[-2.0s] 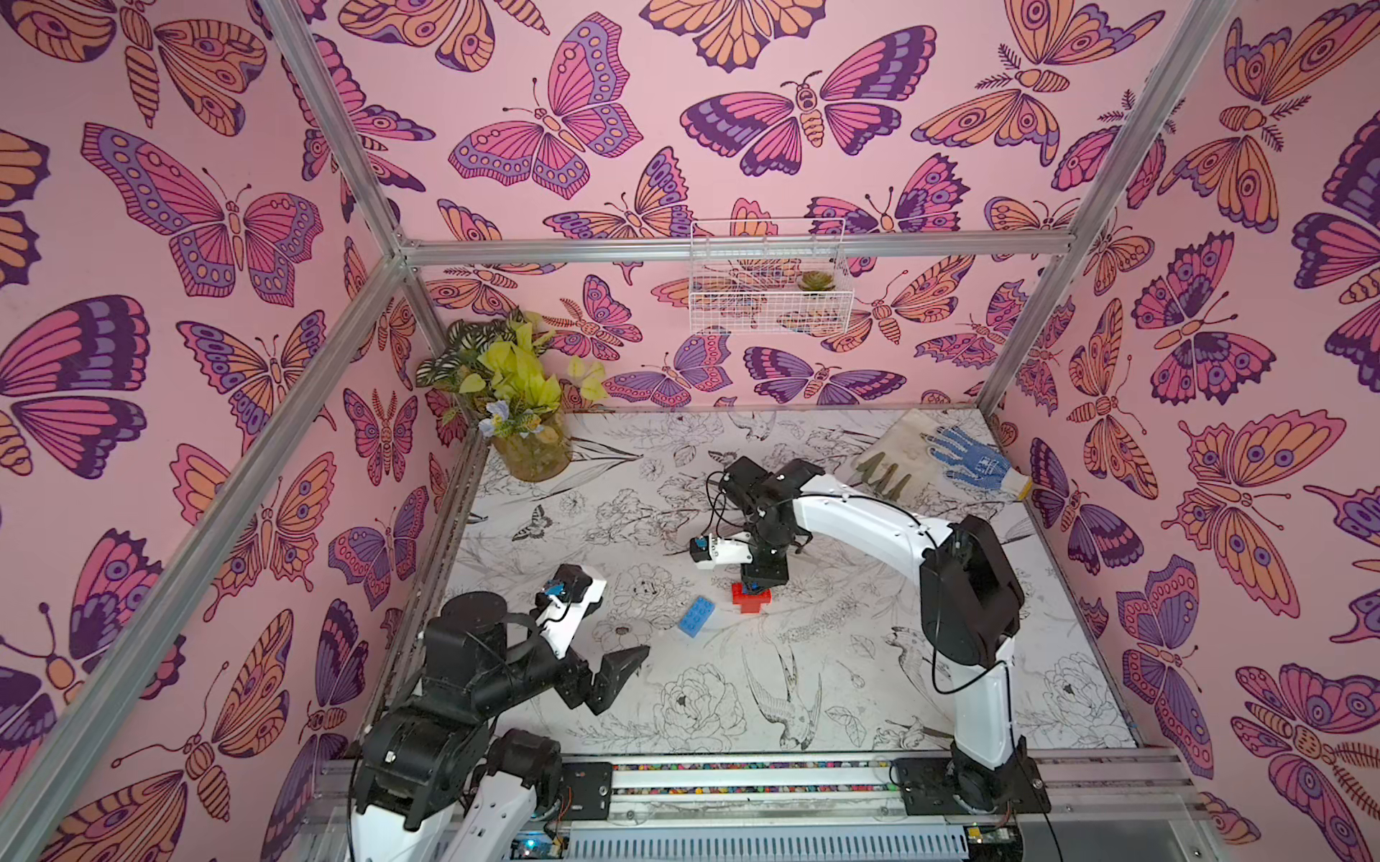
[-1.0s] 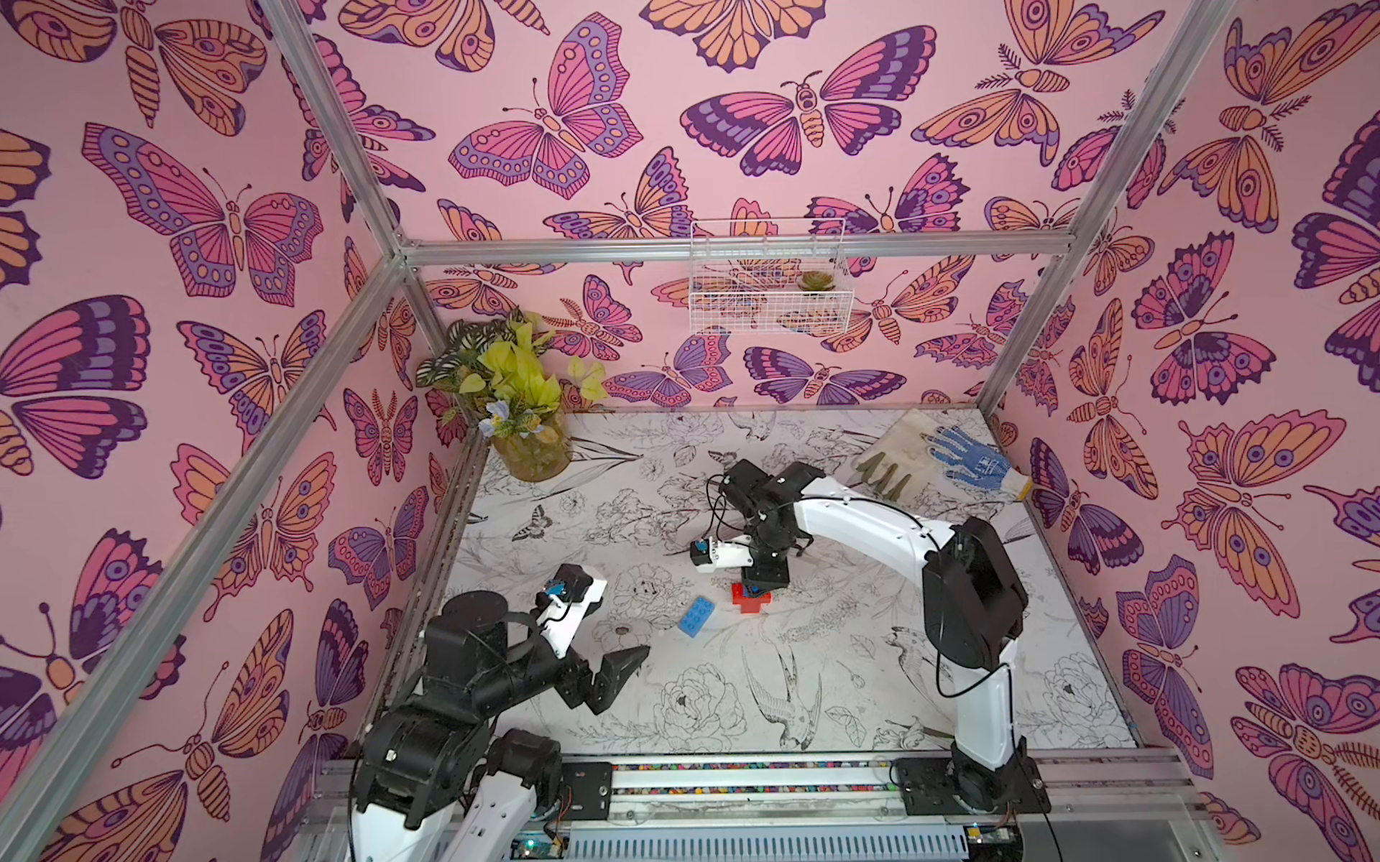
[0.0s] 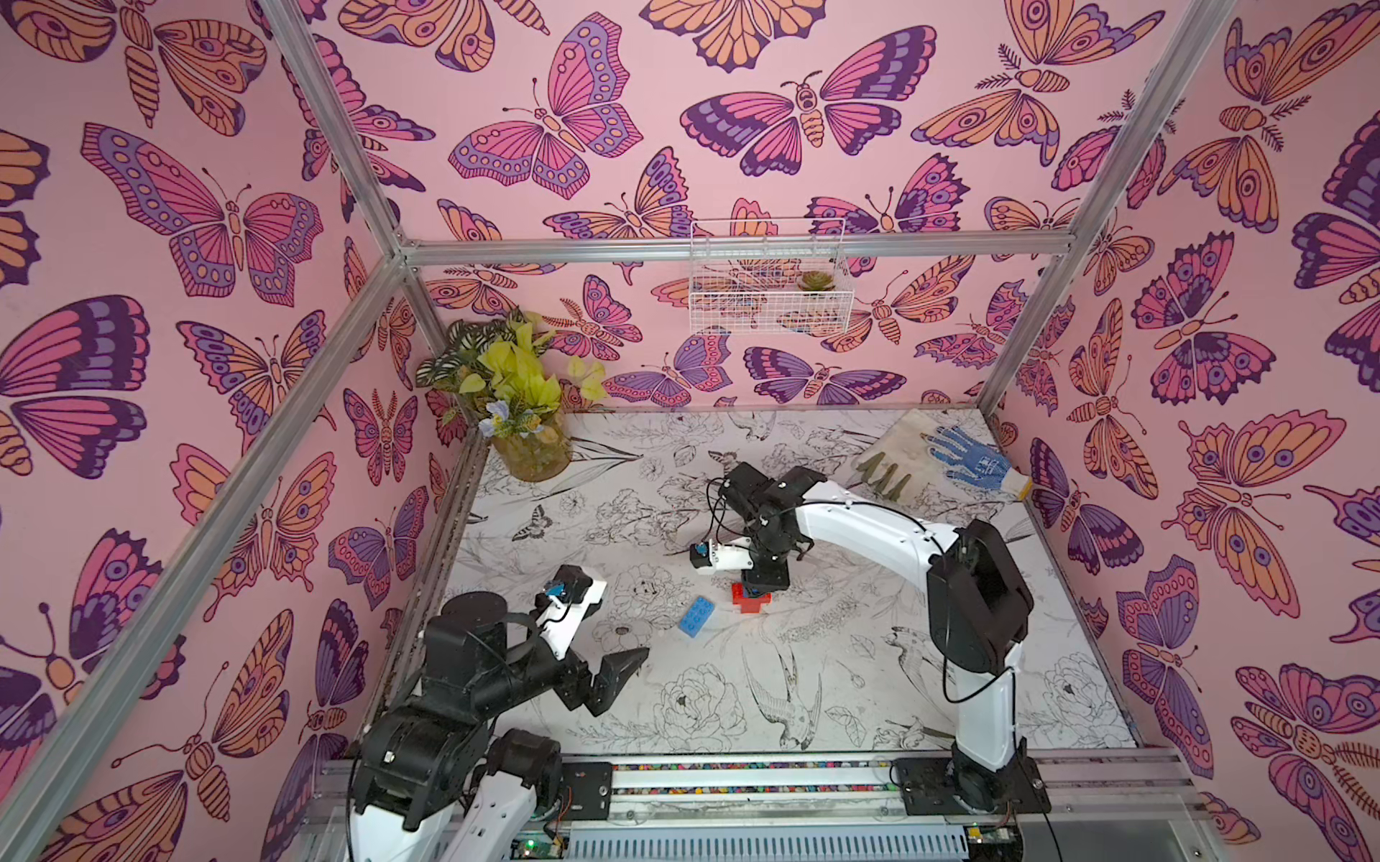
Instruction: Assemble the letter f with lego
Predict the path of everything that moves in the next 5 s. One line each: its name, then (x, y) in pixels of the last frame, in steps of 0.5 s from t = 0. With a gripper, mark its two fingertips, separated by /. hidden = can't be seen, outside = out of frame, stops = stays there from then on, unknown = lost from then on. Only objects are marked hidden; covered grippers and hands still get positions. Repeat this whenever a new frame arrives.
robot's right gripper: (753, 596)/(751, 579) (753, 596)/(751, 578) (759, 599)/(756, 580) (766, 605)/(763, 587) (755, 606)/(752, 582) (741, 586)/(739, 557) (715, 618)/(709, 582) (702, 626)/(689, 591) (697, 628)/(682, 596) (700, 631)/(686, 600) (701, 641)/(687, 612)

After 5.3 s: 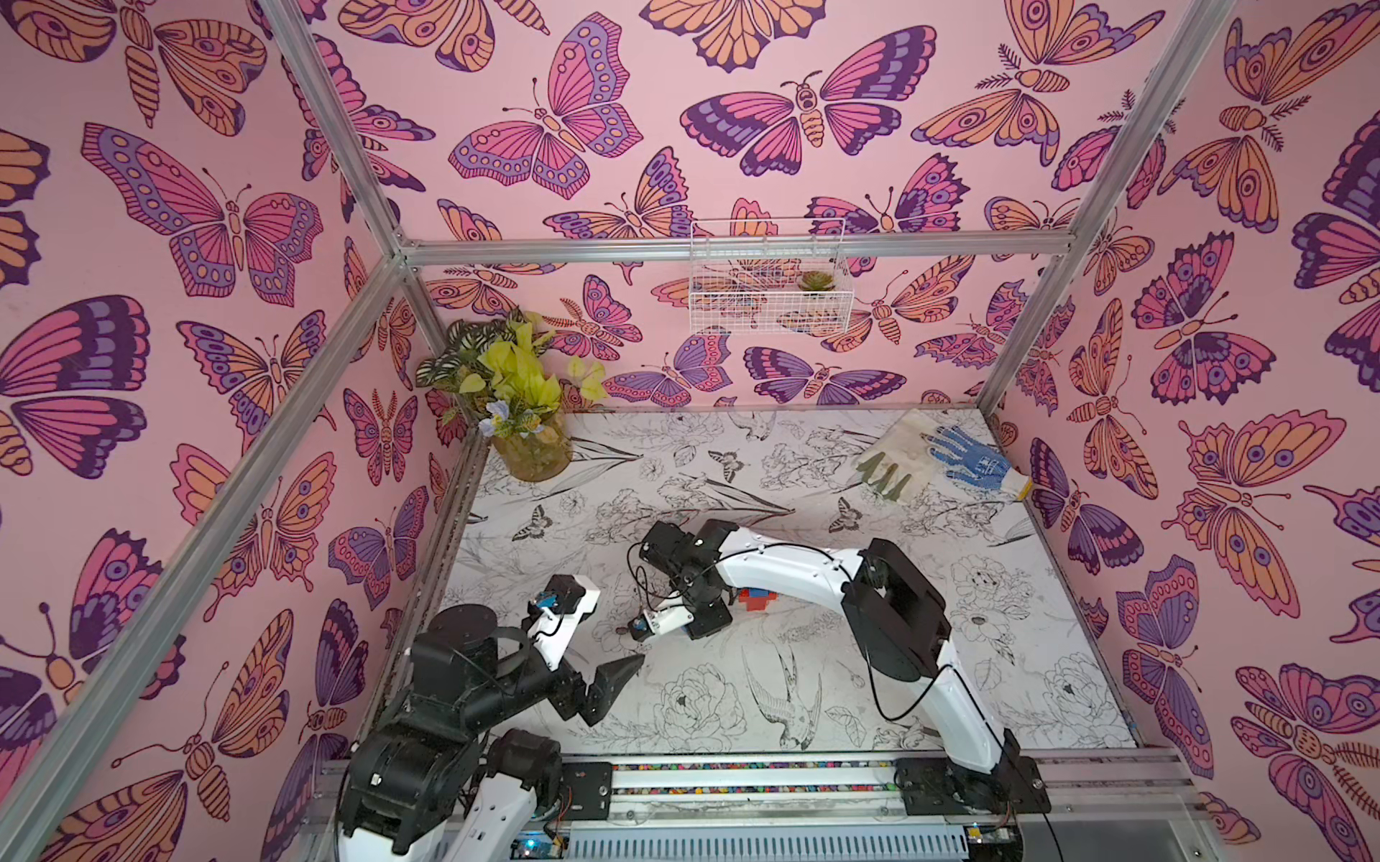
robot's right gripper: (699, 636)/(689, 615) (695, 631)/(688, 614) (679, 602)/(673, 584) (729, 549)/(729, 530) (763, 558)/(763, 539) (763, 582)/(762, 564) stops

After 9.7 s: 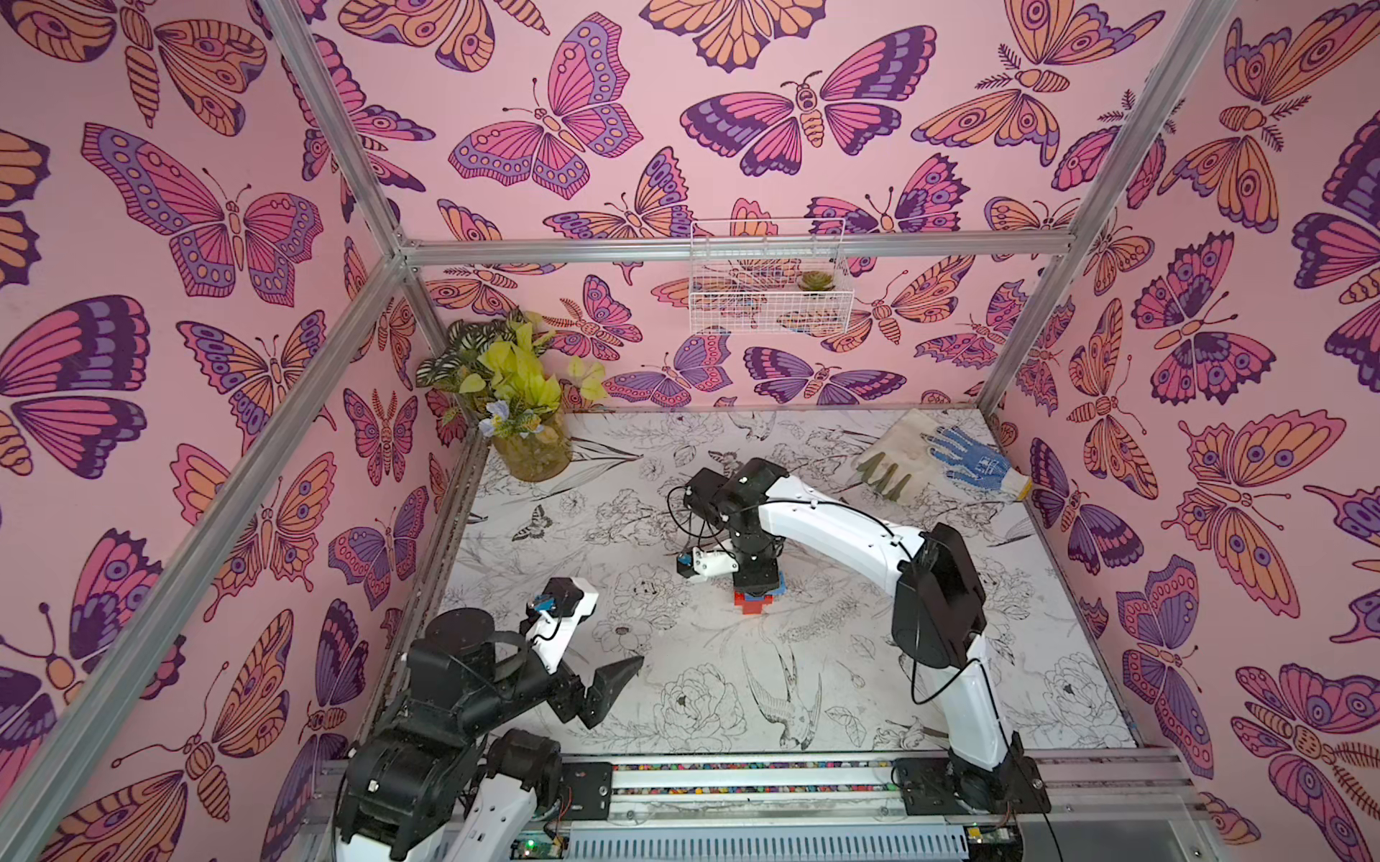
robot's left gripper: (594, 608)/(641, 658) (594, 608)/(641, 658) (600, 597)/(646, 649) (614, 583)/(657, 631) stops
robot's right gripper: (757, 596)/(754, 572) (765, 588)/(765, 555) (777, 588)/(781, 555) (773, 586)/(776, 555) (775, 589)/(778, 557) (774, 598)/(778, 568) (773, 599)/(777, 570) (772, 605)/(775, 578) stops

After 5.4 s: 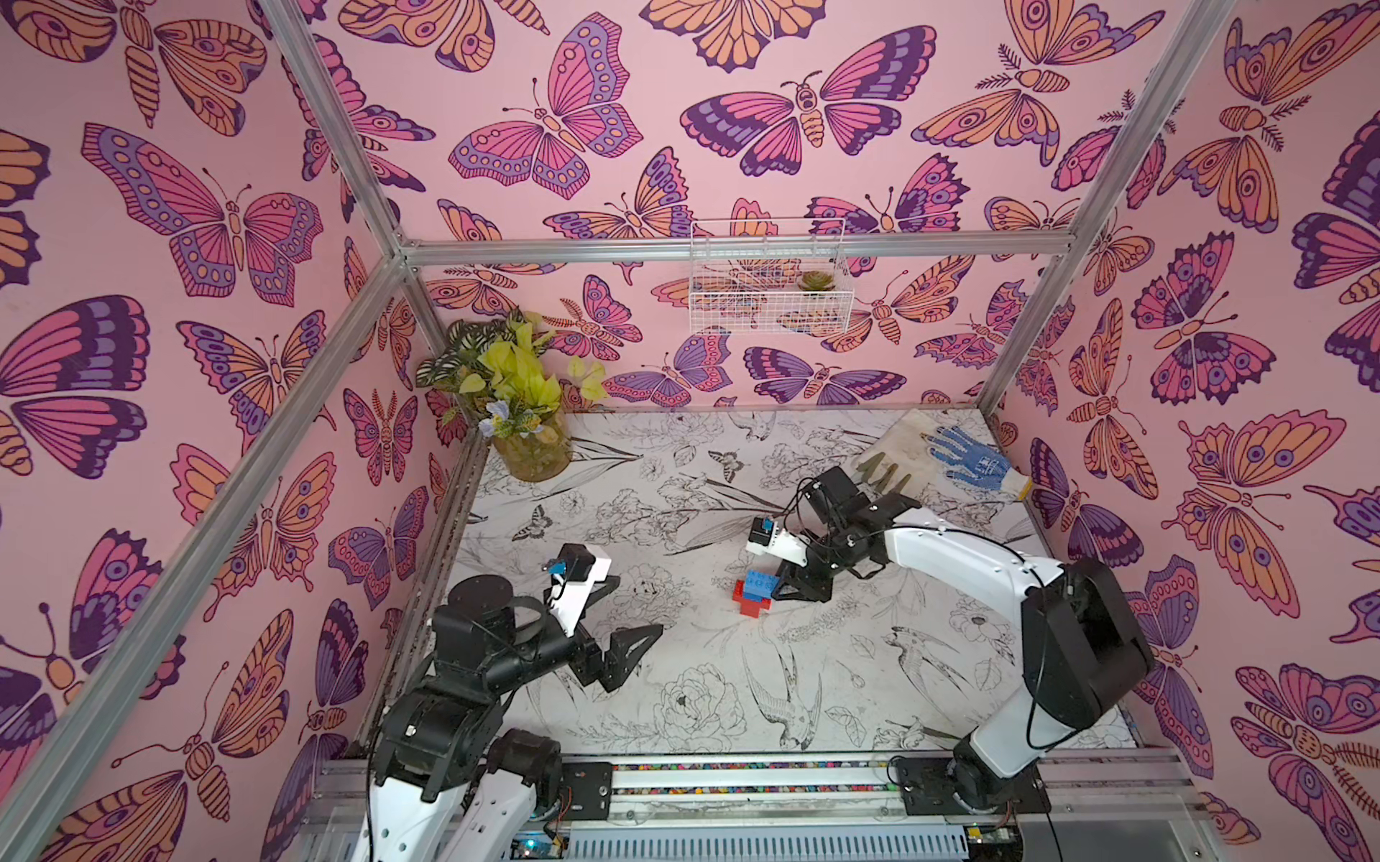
red lego assembly: (750, 597) (750, 560) (750, 552) (750, 543) (743, 533) (724, 532) stops
small dark blue lego brick: (753, 590) (753, 554) (753, 545) (753, 536) (747, 527) (727, 525) (720, 524) stops
long light blue lego brick: (763, 584) (761, 547) (764, 539) (766, 530) (762, 520) (742, 517) (735, 516) stops
robot's left gripper: (619, 581)/(661, 627) (626, 565)/(668, 610) (657, 506)/(693, 547) (692, 494)/(713, 548) (709, 502)/(709, 558) (707, 505)/(705, 560) (704, 508)/(702, 555) (704, 508)/(702, 550) (704, 514)/(703, 543) stops
robot's right gripper: (774, 597)/(777, 580) (774, 559)/(777, 541) (781, 535)/(784, 515) (780, 531)/(782, 510) (777, 538)/(778, 516) (750, 528)/(750, 506) stops

